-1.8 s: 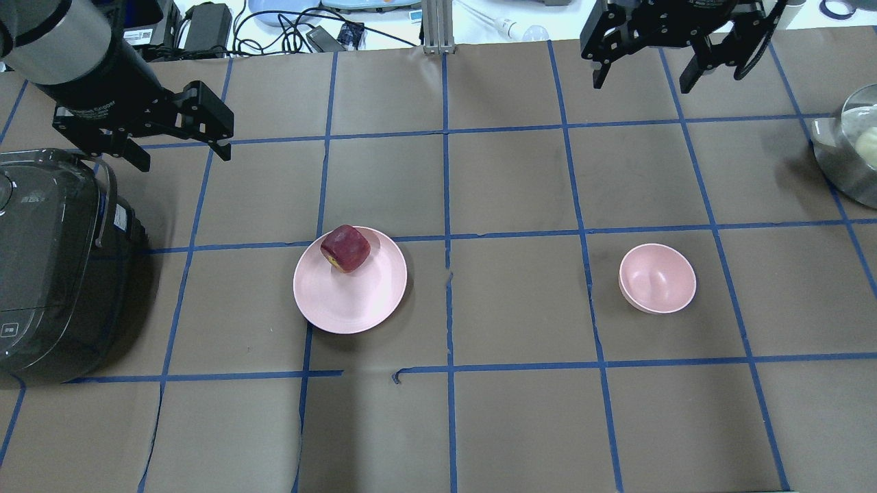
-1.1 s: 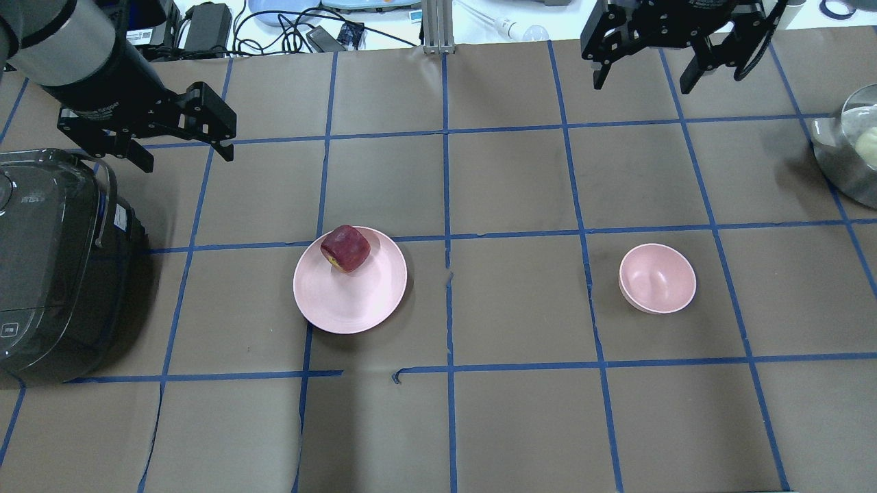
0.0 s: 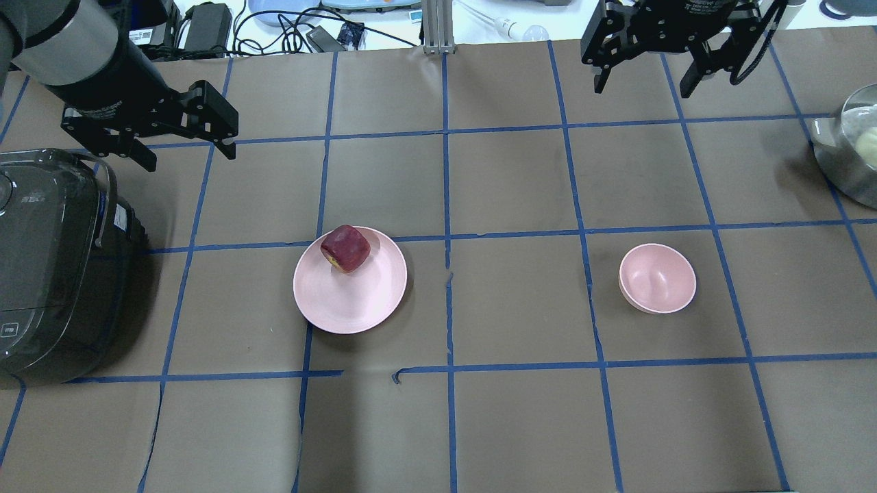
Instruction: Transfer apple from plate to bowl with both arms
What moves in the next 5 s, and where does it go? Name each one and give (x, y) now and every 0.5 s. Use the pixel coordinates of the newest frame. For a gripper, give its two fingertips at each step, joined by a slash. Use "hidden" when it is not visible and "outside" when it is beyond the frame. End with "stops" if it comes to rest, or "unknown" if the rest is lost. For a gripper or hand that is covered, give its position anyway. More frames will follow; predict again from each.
dark red apple: (345, 248) (345, 248) (345, 248) (345, 248) (345, 248) (345, 248) (345, 248) (344, 248) (341, 250) (338, 242) (333, 222)
small pink bowl: (658, 278) (658, 278) (658, 278) (658, 278) (658, 278) (658, 278) (658, 278) (659, 278) (661, 277) (642, 276) (595, 273)
robot's left gripper: (159, 166)/(232, 154) (157, 165)/(230, 153) (156, 165)/(229, 154) (177, 175)/(246, 158) (253, 193)/(307, 162) (316, 216)/(358, 182) (324, 245)/(364, 214) (327, 258)/(366, 228) (314, 266)/(354, 239) (326, 253)/(354, 232) (319, 217)/(352, 198)
robot's right gripper: (600, 87)/(679, 92) (598, 91)/(676, 97) (595, 96)/(673, 101) (609, 97)/(684, 100) (680, 153)/(745, 155) (668, 243)/(720, 244) (667, 282)/(701, 281) (683, 290)/(698, 291) (687, 292)/(692, 293) (684, 275)/(689, 276) (645, 255)/(649, 256)

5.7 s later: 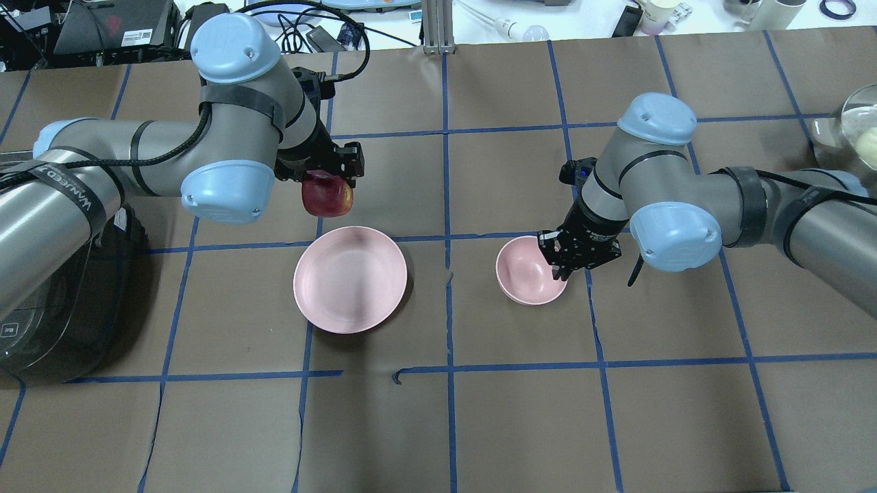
dark red apple: (326, 194) (340, 179) (359, 184) (421, 210) (496, 238) (517, 253) (538, 268) (541, 270) (539, 270) (526, 267) (526, 267)
robot's left gripper: (314, 186)/(352, 183) (324, 169)/(363, 167) (343, 175)/(382, 174) (404, 203)/(445, 201) (481, 231)/(520, 223) (510, 258)/(549, 249) (517, 262)/(555, 255) (520, 261)/(557, 254) (510, 257)/(551, 250) (498, 242)/(552, 234) (416, 213)/(474, 210)
robot's right gripper: (557, 272)/(563, 273) (553, 247)/(567, 249) (582, 181)/(631, 183) (616, 117)/(690, 116) (617, 104)/(693, 102) stops

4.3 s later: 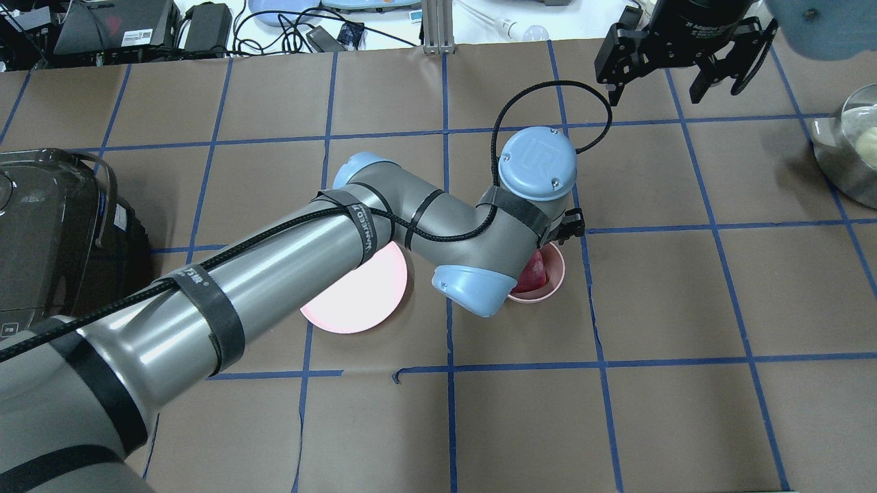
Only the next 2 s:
robot's left gripper: (504, 248)/(557, 239) (462, 230)/(518, 225) (347, 192)/(408, 189) (237, 157)/(304, 154) (176, 147)/(250, 148)

